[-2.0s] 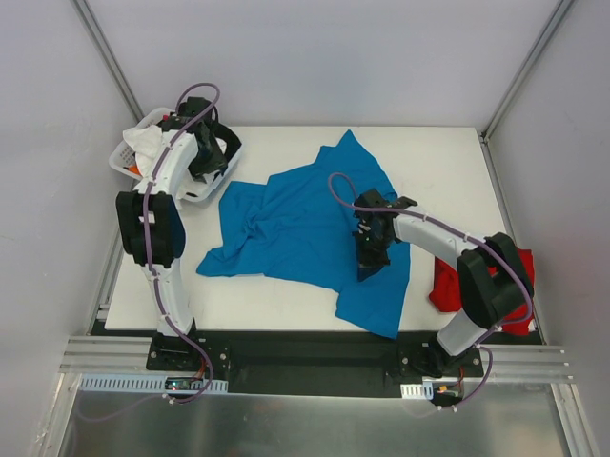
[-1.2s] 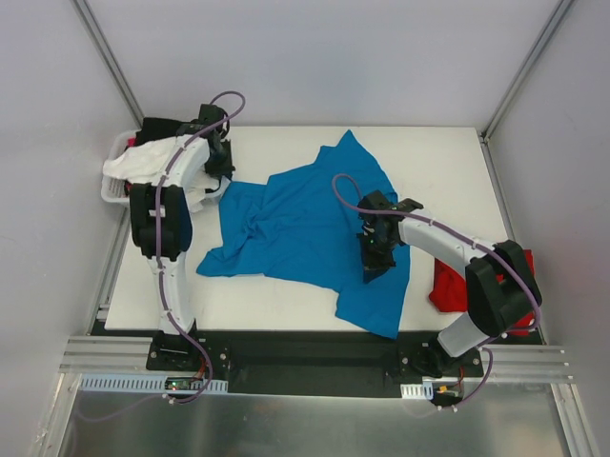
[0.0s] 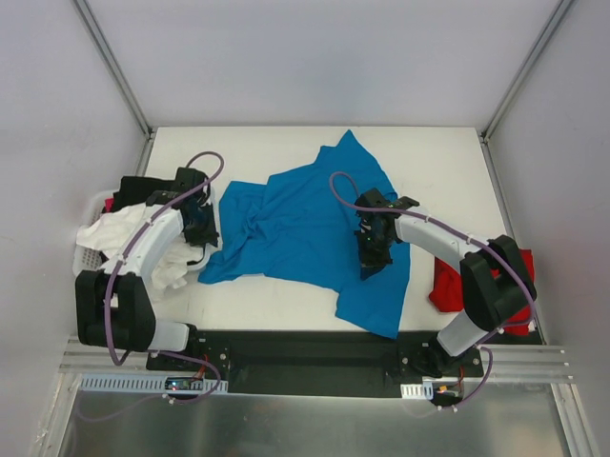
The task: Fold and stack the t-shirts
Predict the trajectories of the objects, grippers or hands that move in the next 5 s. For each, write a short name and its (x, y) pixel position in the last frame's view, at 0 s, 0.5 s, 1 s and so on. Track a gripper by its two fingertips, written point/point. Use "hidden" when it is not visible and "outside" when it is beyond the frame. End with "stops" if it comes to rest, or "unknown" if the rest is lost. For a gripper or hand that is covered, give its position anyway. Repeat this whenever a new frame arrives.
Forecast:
robot's left gripper: (210, 245)/(215, 244) (192, 187)/(223, 175) (253, 204)/(260, 202) (242, 188)/(252, 186) (229, 202)/(240, 201) (225, 193)/(236, 192) (224, 198)/(235, 196) (235, 202)/(246, 200) (226, 192)/(237, 191) (208, 178)/(220, 177) (238, 207)/(251, 205)
robot's right gripper: (362, 277)/(362, 277) (360, 278)/(360, 278) (366, 280)/(366, 280) (368, 281)/(368, 281) (369, 282)/(369, 282) (374, 283)/(374, 283) (377, 284)/(377, 284) (373, 279)/(373, 279) (376, 281)/(376, 281) (376, 282)/(376, 282) (370, 278)/(370, 278)

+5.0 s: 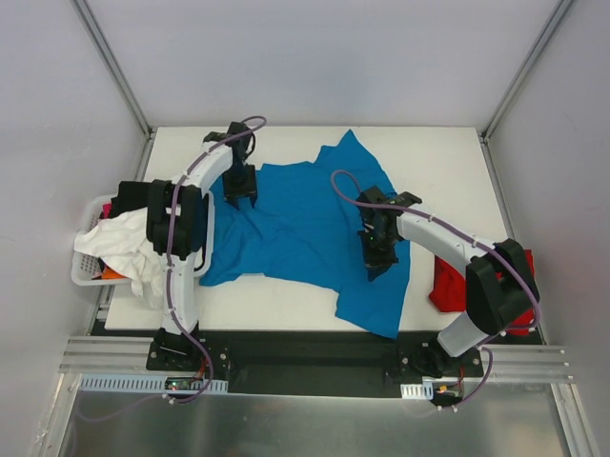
robot's left gripper: (238, 207)/(251, 205) (232, 202)/(244, 201) (232, 194)/(244, 193) (278, 197)/(293, 198) (255, 217)/(270, 218) (254, 216)/(270, 218) (255, 218)/(271, 219) (256, 219)/(271, 220) (254, 225)/(275, 226) (243, 273)/(260, 273) (235, 287)/(254, 286)
robot's right gripper: (370, 278)/(370, 278) (374, 281)/(374, 281) (376, 284)/(376, 284) (358, 242)/(358, 242) (345, 235)/(345, 235) (346, 243)/(346, 243) (354, 244)/(354, 244) (370, 246)/(370, 246) (366, 233)/(387, 248) (390, 282)/(419, 292) (397, 299)/(424, 312)

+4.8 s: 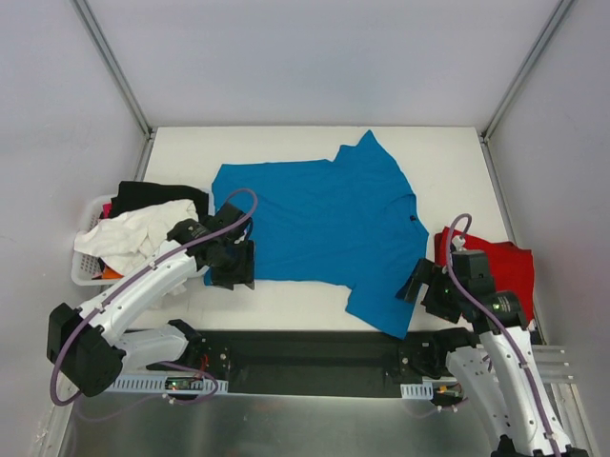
robot's left gripper: (234, 286)/(253, 286) (235, 283)/(255, 283) (260, 238)/(272, 238) (248, 180)/(250, 179) (250, 204)/(253, 203) (246, 222)/(249, 221) (246, 208)/(249, 207) (247, 193)/(250, 192) (240, 179)/(244, 178) (230, 202)/(245, 195) (233, 186)/(249, 179)
robot's right gripper: (397, 296)/(427, 309) (396, 299)/(422, 313) (396, 260)/(396, 260) (369, 185)/(369, 185) (352, 200)/(352, 200) (343, 212)/(343, 212) (340, 202)/(340, 202) (340, 190)/(340, 190) (343, 186)/(343, 186) (350, 200)/(350, 200) (363, 192)/(363, 192)

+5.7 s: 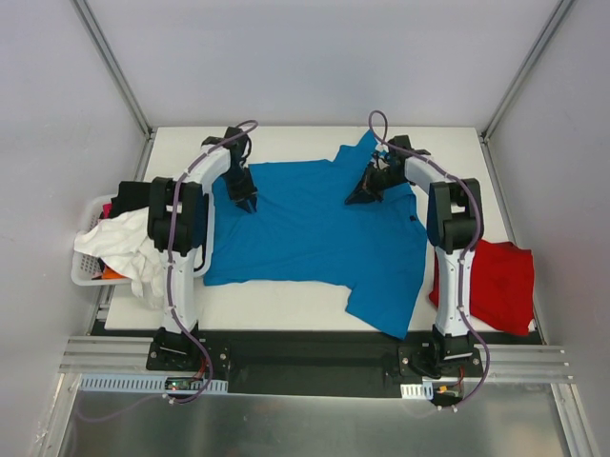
blue t-shirt: (324, 228) (322, 227) (320, 223) (319, 220) (319, 220) (319, 220) (321, 218) (328, 215) stops
robot's left gripper: (251, 211)/(255, 209) (249, 196)/(253, 195) (246, 187)/(251, 185) (272, 196)/(279, 195) (271, 219)/(277, 218) (266, 219)/(273, 218) (260, 215)/(266, 214) (258, 215)/(264, 213) (251, 220)/(265, 217) (242, 240)/(258, 239) (239, 243)/(255, 240)
robot's right gripper: (347, 202)/(347, 202) (344, 193)/(344, 193) (344, 195)/(344, 195) (348, 221)/(348, 221) (356, 225)/(356, 225) (372, 221)/(372, 221) (376, 221)/(376, 221) (391, 213)/(391, 213) (368, 221)/(373, 222) (381, 264)/(385, 264) (394, 287)/(403, 288)

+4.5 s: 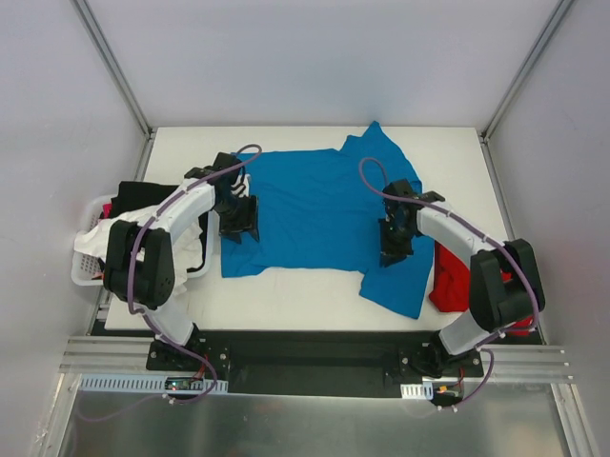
robot's left gripper: (242, 241)/(258, 239) (239, 243)/(255, 240) (243, 235)/(259, 232) (243, 234)/(259, 231) (244, 231)/(260, 227) (244, 230)/(259, 227) (244, 230)/(259, 227) (244, 230)/(259, 227) (243, 230)/(258, 227) (226, 237)/(246, 232) (223, 258)/(243, 253)
robot's right gripper: (381, 264)/(385, 264) (394, 287)/(403, 288) (410, 307)/(419, 310) (402, 310)/(420, 317) (396, 309)/(413, 318) (408, 309)/(426, 320) (414, 307)/(430, 315) (422, 313)/(422, 313) (422, 288)/(422, 288) stops

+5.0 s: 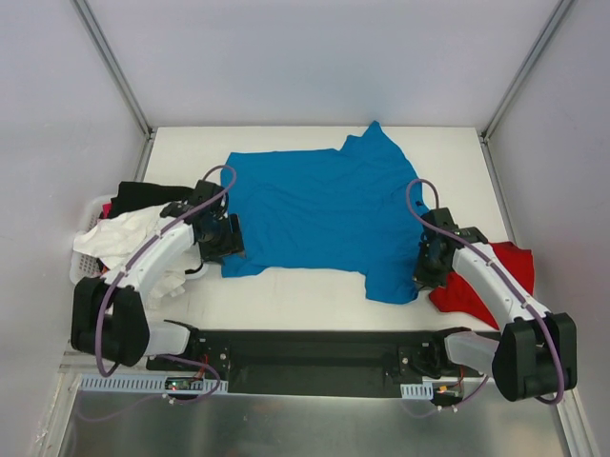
white laundry basket of clothes: (140, 237) (138, 238) (138, 233) (140, 233) (141, 232) (143, 231) (143, 231) (145, 230) (153, 191) (164, 159) (167, 152)
robot's left gripper: (222, 261)/(243, 255) (219, 278)/(241, 273) (215, 273)/(237, 269) (232, 257)/(255, 255) (213, 242)/(224, 239) (185, 266)/(186, 265) (135, 259)/(135, 258) (162, 264)/(163, 264) (169, 226)/(170, 226) (173, 181)/(174, 181) (182, 167)/(190, 164)
robot's right gripper: (417, 288)/(417, 288) (414, 284)/(414, 284) (415, 285)/(415, 285) (414, 283)/(414, 283) (413, 282)/(413, 282) (411, 282)/(411, 282) (410, 283)/(410, 283) (410, 283)/(410, 283) (408, 284)/(408, 284) (407, 282)/(407, 282) (405, 278)/(405, 278)

